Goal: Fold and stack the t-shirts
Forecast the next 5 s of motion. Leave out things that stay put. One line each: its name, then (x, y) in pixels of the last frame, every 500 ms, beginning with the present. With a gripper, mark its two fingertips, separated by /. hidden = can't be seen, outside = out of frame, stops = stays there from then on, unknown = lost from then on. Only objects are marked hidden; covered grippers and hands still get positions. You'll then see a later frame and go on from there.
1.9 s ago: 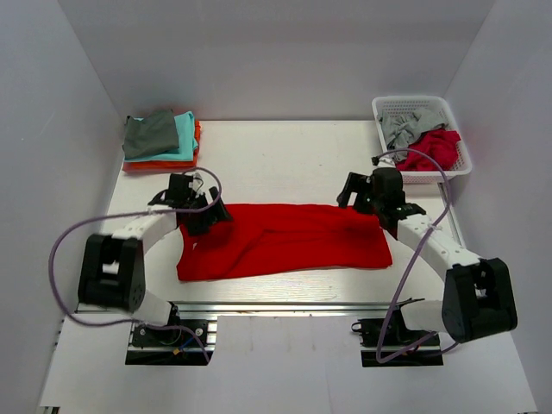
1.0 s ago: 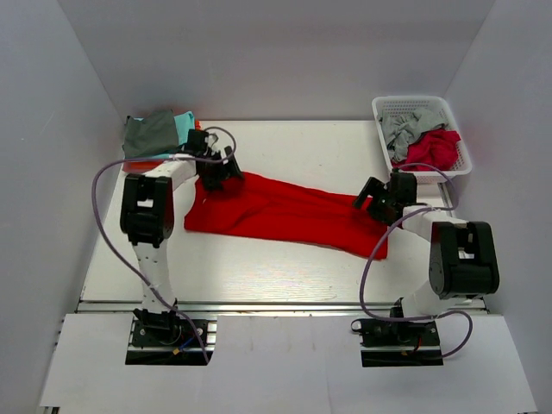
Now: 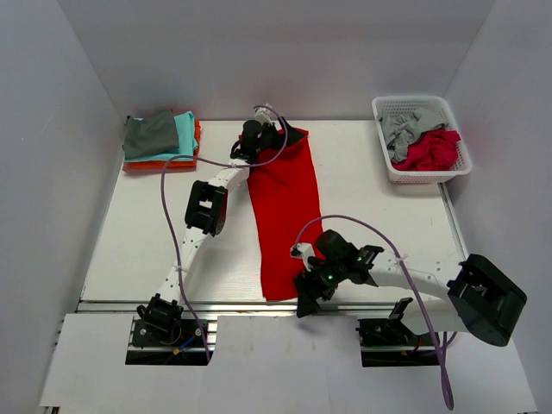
red t-shirt: (287, 215) (287, 215) (287, 215) (284, 211) (277, 203) (276, 202) (276, 202) (276, 202) (276, 202) (273, 188) (271, 175)
robot's left gripper: (289, 137)/(303, 134) (282, 93)/(300, 96) (216, 179)/(241, 179) (206, 232)/(231, 228) (211, 235)/(235, 231) (242, 257)/(263, 261) (252, 278)/(270, 287) (263, 281)/(271, 285) (265, 284)/(265, 284) (271, 252)/(271, 252) (250, 203)/(250, 203)
robot's right gripper: (297, 314)/(308, 299) (290, 274)/(308, 259) (283, 204)/(307, 197) (276, 197)/(298, 190) (259, 180)/(281, 177) (270, 188)/(293, 185) (311, 233)/(335, 231) (317, 262)/(336, 259) (325, 263)/(325, 263) (316, 233)/(316, 233) (305, 182)/(305, 182)

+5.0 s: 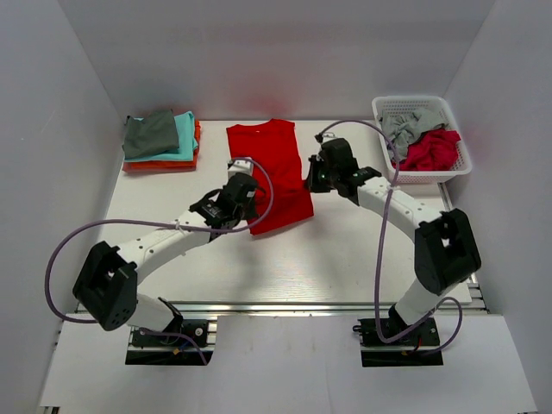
red t-shirt: (271, 176) (270, 170) (270, 169) (270, 169) (270, 169) (270, 169) (272, 176) (279, 193) (285, 207) (284, 204) (280, 201)
robot's left gripper: (251, 206)/(251, 206) (244, 175)/(244, 175) (244, 173)/(244, 173) (224, 156)/(249, 154) (238, 211)/(261, 212) (247, 214)/(257, 215) (255, 215)/(255, 215) (266, 227)/(266, 227) (263, 229)/(263, 229) (260, 198)/(260, 198) (251, 185)/(251, 185)
robot's right gripper: (306, 185)/(306, 185) (297, 156)/(297, 156) (295, 159)/(295, 159) (286, 154)/(307, 155) (300, 192)/(321, 191) (300, 199)/(312, 199) (306, 204)/(306, 204) (322, 215)/(322, 215) (323, 210)/(323, 210) (317, 188)/(317, 188) (309, 175)/(309, 175)

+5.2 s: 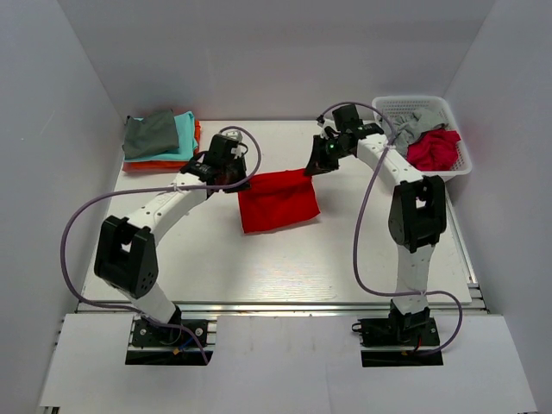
robot's left gripper: (248, 186)/(248, 186) (224, 164)/(249, 157) (243, 169)/(266, 168) (248, 185)/(269, 184) (242, 176)/(263, 175) (235, 171)/(250, 170) (246, 178)/(246, 178) (244, 167)/(244, 167) (246, 176)/(246, 176) (226, 174)/(250, 172) (232, 196)/(254, 193)
robot's right gripper: (306, 174)/(306, 174) (292, 149)/(309, 151) (285, 173)/(299, 174) (290, 202)/(301, 207) (297, 187)/(312, 189) (296, 165)/(308, 165) (295, 174)/(295, 174) (306, 170)/(306, 170) (309, 178)/(309, 178) (299, 168)/(318, 170) (313, 171)/(333, 171)

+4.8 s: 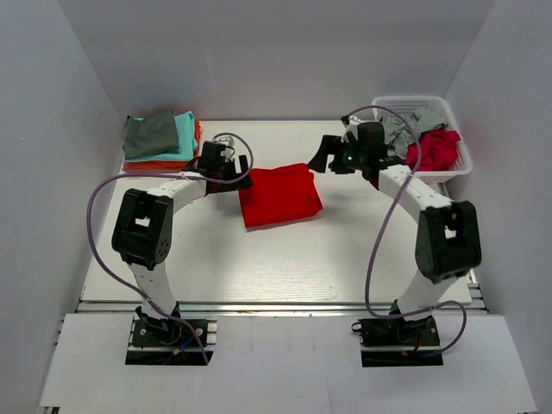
red t-shirt: (279, 196) (282, 196) (286, 197) (257, 174) (218, 124) (185, 118) (170, 125) (161, 132) stops
robot's left gripper: (229, 188)/(252, 185) (245, 195)/(259, 194) (261, 197)/(261, 197) (240, 158)/(240, 158) (204, 105)/(204, 105) (165, 95)/(165, 95) (136, 105)/(136, 105) (107, 115)/(134, 113) (133, 122)/(159, 118) (205, 177)/(232, 177) (222, 201)/(249, 204)
robot's right gripper: (309, 165)/(328, 165) (326, 183)/(348, 183) (335, 192)/(359, 195) (344, 191)/(368, 194) (344, 191)/(369, 194) (340, 191)/(364, 195) (333, 190)/(356, 195) (328, 191)/(351, 195) (329, 191)/(351, 194) (339, 207)/(362, 210) (344, 218)/(367, 220)

